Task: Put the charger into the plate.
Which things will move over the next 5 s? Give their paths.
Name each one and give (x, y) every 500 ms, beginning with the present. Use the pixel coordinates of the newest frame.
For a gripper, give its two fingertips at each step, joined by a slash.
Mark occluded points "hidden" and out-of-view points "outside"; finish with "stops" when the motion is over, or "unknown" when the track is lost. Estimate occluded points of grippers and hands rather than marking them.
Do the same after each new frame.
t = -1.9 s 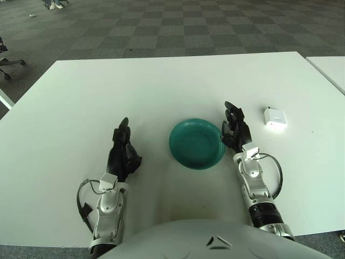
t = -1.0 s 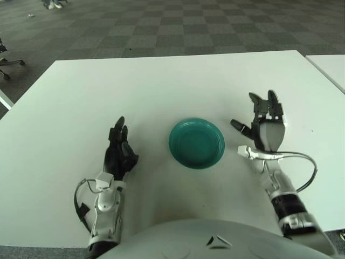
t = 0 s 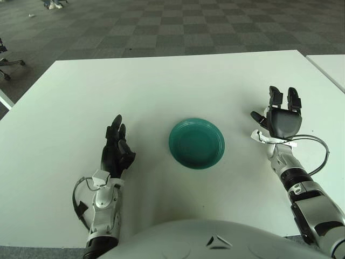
white charger: (275, 118) (275, 118) (275, 118) (277, 116) (278, 114) (273, 112) (273, 112) (275, 111) (278, 112) (283, 114) (274, 105)
left gripper: (120, 140)/(120, 115) (120, 140)/(120, 114) (121, 139)/(121, 114) (122, 138)/(121, 113) (120, 138)/(120, 113) (117, 137)/(119, 113) (114, 135)/(116, 112) (112, 134)/(115, 111) (111, 132)/(114, 108) (111, 129)/(111, 106) (114, 128)/(115, 105)
right gripper: (252, 113)/(271, 87) (252, 114)/(269, 91) (255, 114)/(272, 92) (258, 118)/(269, 97) (264, 121)/(273, 101) (258, 119)/(269, 99) (256, 118)/(270, 100) (258, 117)/(271, 100) (262, 118)/(275, 102) (267, 120)/(279, 104) (257, 111)/(270, 95)

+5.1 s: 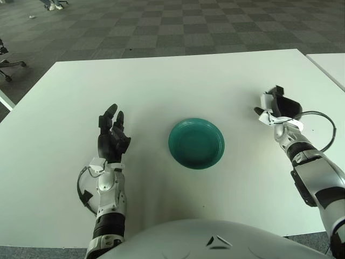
white charger: (271, 103) (234, 78) (209, 96) (196, 121) (192, 133) (194, 135) (197, 129) (193, 131) stops
left gripper: (114, 127)/(115, 105) (120, 125)/(123, 103) (125, 126)/(128, 103) (131, 125)/(134, 103) (139, 125)/(140, 103) (140, 126)/(143, 105) (139, 126)/(143, 106) (140, 127)/(145, 106) (141, 127)/(145, 107) stops
right gripper: (254, 109)/(268, 92) (222, 92)/(225, 68) (201, 111)/(197, 86) (193, 137)/(183, 113) (193, 150)/(179, 125) (196, 152)/(181, 126) (201, 145)/(184, 114) (201, 145)/(181, 109) (210, 134)/(196, 98) (225, 117)/(222, 83) (237, 109)/(240, 78)

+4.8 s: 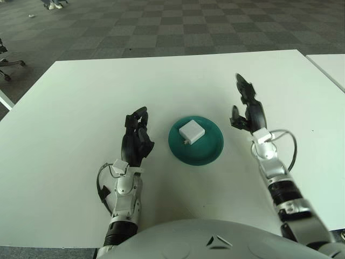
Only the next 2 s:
left gripper: (142, 129)/(146, 107) (143, 130)/(144, 108) (144, 132)/(143, 109) (143, 136)/(142, 112) (141, 137)/(143, 114)
right gripper: (234, 106)/(237, 74) (241, 114)/(244, 84) (247, 121)/(249, 92) (245, 122)/(247, 95) (241, 124)/(242, 105)

